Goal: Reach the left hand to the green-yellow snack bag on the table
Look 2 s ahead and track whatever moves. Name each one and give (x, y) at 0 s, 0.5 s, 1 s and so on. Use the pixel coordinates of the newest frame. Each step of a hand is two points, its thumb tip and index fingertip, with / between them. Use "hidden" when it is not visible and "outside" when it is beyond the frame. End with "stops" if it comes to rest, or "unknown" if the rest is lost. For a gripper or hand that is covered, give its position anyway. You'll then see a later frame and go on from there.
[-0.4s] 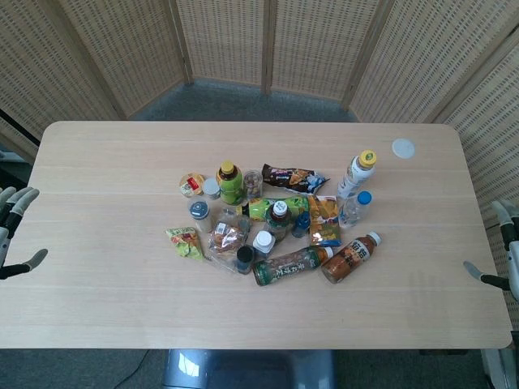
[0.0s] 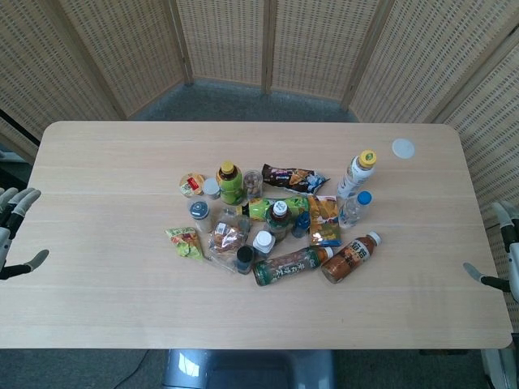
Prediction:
left hand: (48, 251)/(40, 192) (80, 258)/(89, 203) (130, 265)/(147, 219) (159, 265)/(175, 226) (178, 264)/(186, 235)
right hand: (464, 264)/(494, 203) (465, 266)/(495, 206) (476, 270)/(509, 210) (484, 273)/(517, 213) (494, 276)/(517, 217)

